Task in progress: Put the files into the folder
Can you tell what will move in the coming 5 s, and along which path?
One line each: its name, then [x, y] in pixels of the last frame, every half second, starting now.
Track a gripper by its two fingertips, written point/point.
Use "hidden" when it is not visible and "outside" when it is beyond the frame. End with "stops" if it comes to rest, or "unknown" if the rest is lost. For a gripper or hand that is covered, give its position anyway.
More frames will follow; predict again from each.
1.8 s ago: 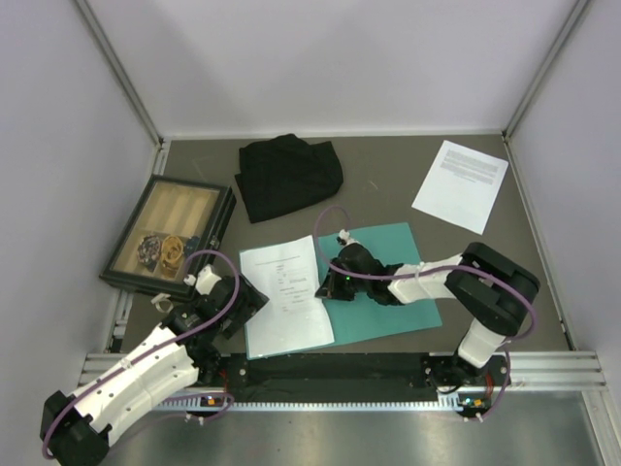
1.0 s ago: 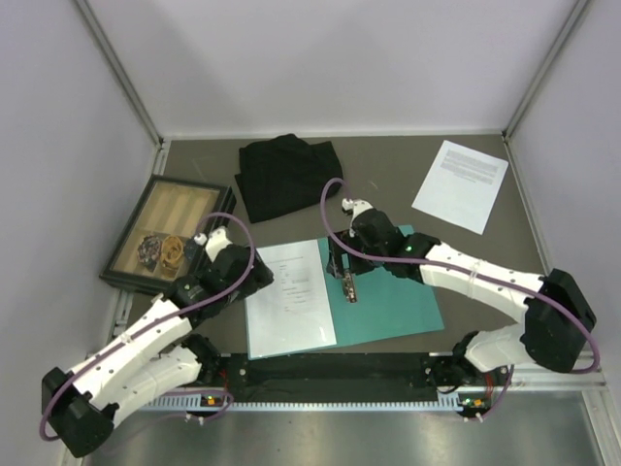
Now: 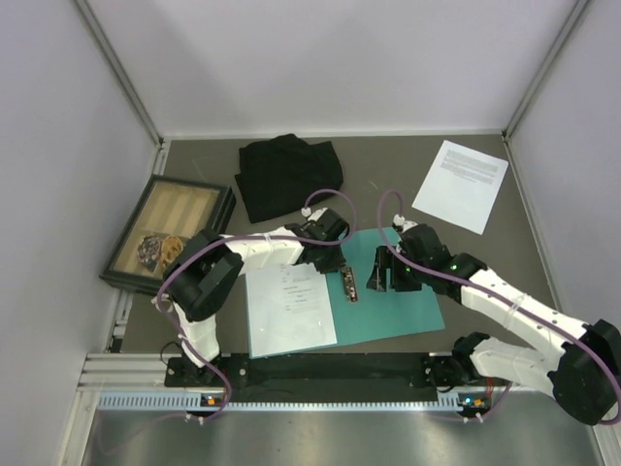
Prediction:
white sheet with short text lines: [287, 298] [287, 298] [288, 299] [289, 302] [290, 303] [290, 303] [288, 298] [286, 287] [289, 292] [287, 282] [288, 282]
robot's right gripper: [369, 284]/[390, 284] [365, 289]/[383, 289] [361, 297]/[373, 299] [350, 295]/[356, 297] [351, 300]/[355, 301] [351, 299]/[352, 300] [351, 300]/[351, 300] [346, 299]/[346, 299] [352, 296]/[352, 296] [350, 296]/[350, 296] [353, 292]/[353, 292]

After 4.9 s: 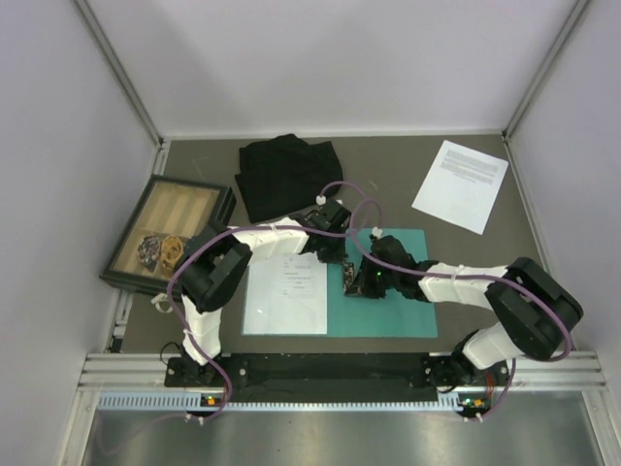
white sheet with short text lines: [287, 282] [289, 285] [291, 288] [294, 292] [296, 294] [296, 294] [296, 293] [295, 293] [294, 290] [290, 280] [289, 279]
robot's right gripper: [348, 293]/[348, 293] [357, 293]/[357, 293] [354, 291]/[354, 291] [358, 290]/[358, 290] [360, 290]/[360, 290] [359, 291]/[359, 291] [359, 292]/[359, 292] [358, 294]/[358, 294] [356, 295]/[356, 295] [349, 296]/[349, 296] [350, 293]/[350, 293]

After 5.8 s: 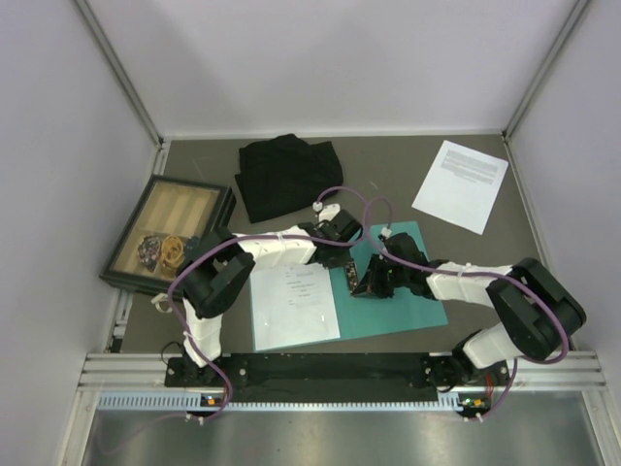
robot's left gripper: [343, 265]/[343, 265] [343, 267]/[343, 267] [343, 267]/[343, 267] [338, 263]/[338, 263] [339, 263]/[339, 263] [340, 263]/[340, 263] [339, 262]/[339, 262] [335, 260]/[339, 261] [324, 268]/[332, 269] [330, 285]/[330, 285] [327, 284]/[327, 284]

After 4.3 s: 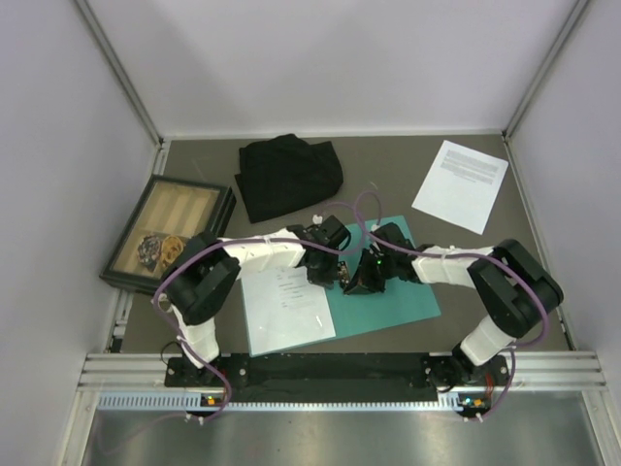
robot's left gripper: [331, 285]/[331, 285] [329, 285]/[329, 285] [330, 284]/[330, 284] [334, 284]/[334, 284] [334, 283]/[334, 283] [328, 266]/[339, 264] [330, 263]/[338, 260] [334, 266]/[339, 265] stops
robot's right gripper: [347, 292]/[347, 292] [348, 294]/[349, 294] [349, 289]/[349, 289] [358, 286]/[358, 286] [362, 286]/[362, 286] [358, 280]/[359, 280] [360, 278]/[361, 278] [361, 281]/[362, 281] [352, 288]/[358, 289] [346, 288]/[350, 289] [345, 291]/[347, 291]

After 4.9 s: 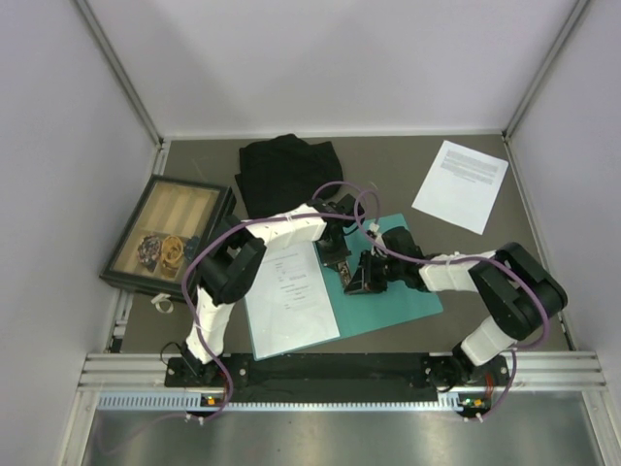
teal folder with metal clip: [335, 282] [334, 283] [333, 283] [331, 281] [329, 281] [330, 280] [328, 282] [326, 283] [323, 282] stops
white sheet with short text lines: [287, 295] [287, 295] [285, 293] [282, 286] [278, 284] [280, 285] [278, 280] [275, 277] [272, 276] stops
robot's left gripper: [337, 269]/[337, 269] [337, 269]/[337, 269] [337, 270]/[337, 270] [337, 270]/[337, 270] [331, 268]/[331, 268] [333, 267]/[333, 267] [327, 268]/[334, 268] [310, 231]/[329, 228] [265, 231]/[287, 229] [288, 277]/[308, 276] [325, 294]/[341, 294]
robot's right gripper: [345, 290]/[347, 291] [345, 291]/[347, 291] [345, 292]/[346, 292] [347, 293]/[347, 293] [338, 294]/[338, 294] [344, 290]/[344, 290] [358, 291]/[358, 291] [335, 281]/[349, 283] [305, 281]/[326, 284] [302, 233]/[326, 235] [404, 203]/[433, 215]

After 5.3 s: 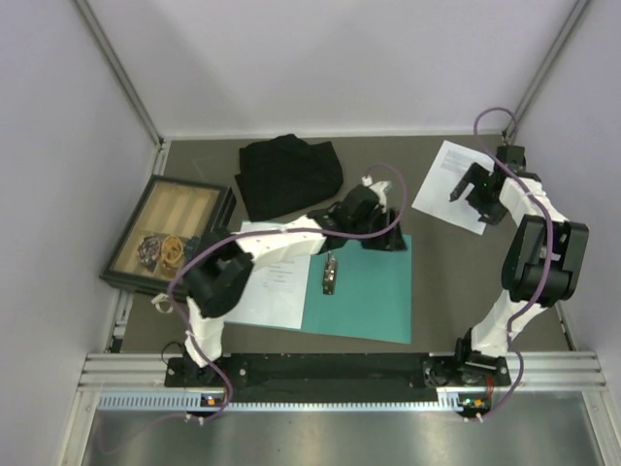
white sheet with printed paragraph: [460, 186] [460, 186] [460, 186] [460, 186] [460, 186] [460, 186] [456, 182] [451, 177] [441, 173] [436, 173] [434, 172]
robot's left gripper: [389, 246]/[405, 247] [436, 216]/[444, 214] [437, 206]/[444, 204] [431, 199]/[434, 197] [426, 202]/[427, 201] stops
robot's right gripper: [452, 201]/[479, 219] [473, 199]/[498, 219] [472, 201]/[497, 220] [471, 206]/[497, 224] [470, 210]/[496, 228] [462, 210]/[486, 229] [455, 198]/[476, 217] [450, 192]/[469, 210] [452, 181]/[470, 198] [451, 173]/[468, 189] [437, 186]/[453, 204]

